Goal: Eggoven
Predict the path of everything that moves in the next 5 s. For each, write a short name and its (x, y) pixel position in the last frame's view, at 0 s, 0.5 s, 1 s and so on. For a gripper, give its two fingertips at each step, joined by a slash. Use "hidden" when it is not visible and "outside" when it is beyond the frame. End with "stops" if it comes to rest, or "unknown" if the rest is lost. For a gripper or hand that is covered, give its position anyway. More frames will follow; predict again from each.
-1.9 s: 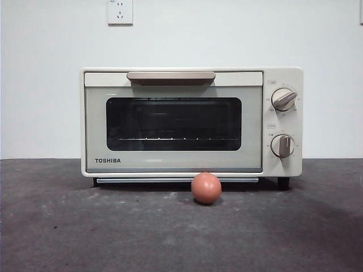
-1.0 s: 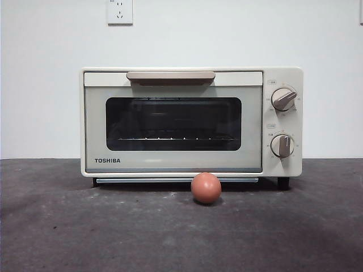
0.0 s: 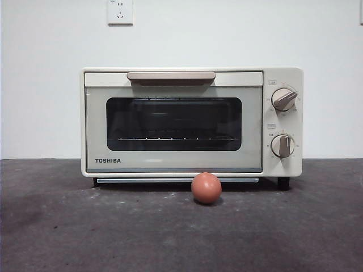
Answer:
brown egg: (206, 188) (206, 188) (206, 188) (206, 188) (206, 188) (206, 188) (206, 188) (206, 165) (236, 61) (291, 7) hidden
left gripper: outside outside outside outside outside outside outside outside (74, 16)/(77, 11) (119, 37)/(121, 32) (153, 63)/(155, 59)
right gripper: outside outside (282, 27)/(313, 68) (219, 102)/(256, 123) (187, 157)/(227, 166) (182, 186)/(221, 189) (187, 195)/(220, 195) (186, 175)/(219, 174) (210, 70)/(246, 80) (266, 8)/(301, 22) outside

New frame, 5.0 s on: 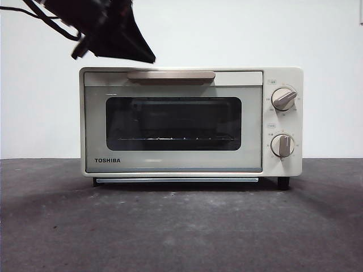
brown egg: hidden hidden hidden hidden (241, 44) (202, 124) (201, 131) (206, 134) stops
oven door with glass window: (174, 121) (174, 121) (171, 132) (169, 158) (168, 187) stops
left gripper: (153, 62)/(155, 58) (165, 74)/(168, 70) (184, 108)/(188, 102) (186, 99)/(191, 94) (112, 42)/(117, 37) (16, 32)/(22, 26) (6, 46)/(12, 40) (6, 46)/(12, 40) (6, 46)/(12, 40) (6, 46)/(12, 40) (13, 64)/(19, 58)
right gripper: outside outside outside outside (218, 46)/(250, 59) (184, 127)/(213, 134) (185, 136)/(212, 141) (189, 141)/(217, 144) (188, 141)/(219, 144) (190, 128)/(222, 132) (189, 80)/(223, 88)

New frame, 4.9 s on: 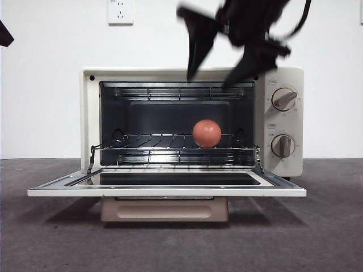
oven door with glass window: (168, 187) (168, 187) (168, 184) (171, 162) (174, 121) stops
left gripper: (7, 46)/(14, 40) (34, 133)/(39, 127) (59, 201)/(63, 196) (78, 178)/(81, 173) (97, 113)/(98, 109) (85, 69)/(86, 64) outside outside outside outside outside
right gripper: (189, 80)/(223, 88) outside outside outside outside outside outside (277, 17)/(284, 26) (273, 20)/(278, 27) stops

